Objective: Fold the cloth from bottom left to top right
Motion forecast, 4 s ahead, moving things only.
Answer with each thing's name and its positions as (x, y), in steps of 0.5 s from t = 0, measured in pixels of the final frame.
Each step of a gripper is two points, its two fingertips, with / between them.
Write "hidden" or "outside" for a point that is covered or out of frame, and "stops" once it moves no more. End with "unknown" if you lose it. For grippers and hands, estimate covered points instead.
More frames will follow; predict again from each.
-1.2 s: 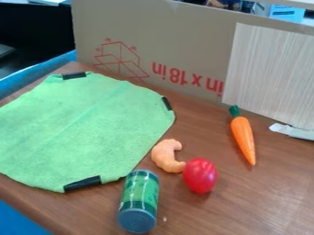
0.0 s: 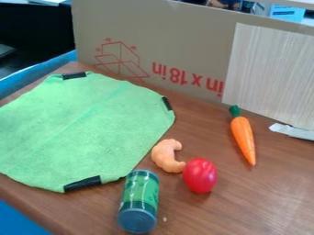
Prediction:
green cloth: (77, 129) (76, 129) (74, 129) (77, 130) (84, 131) (91, 132) (102, 128) (115, 122) (128, 117)
black robot gripper: outside outside outside outside outside (64, 101)/(71, 100) (93, 100)/(99, 99) (129, 99)/(135, 99) (164, 99)/(170, 98)

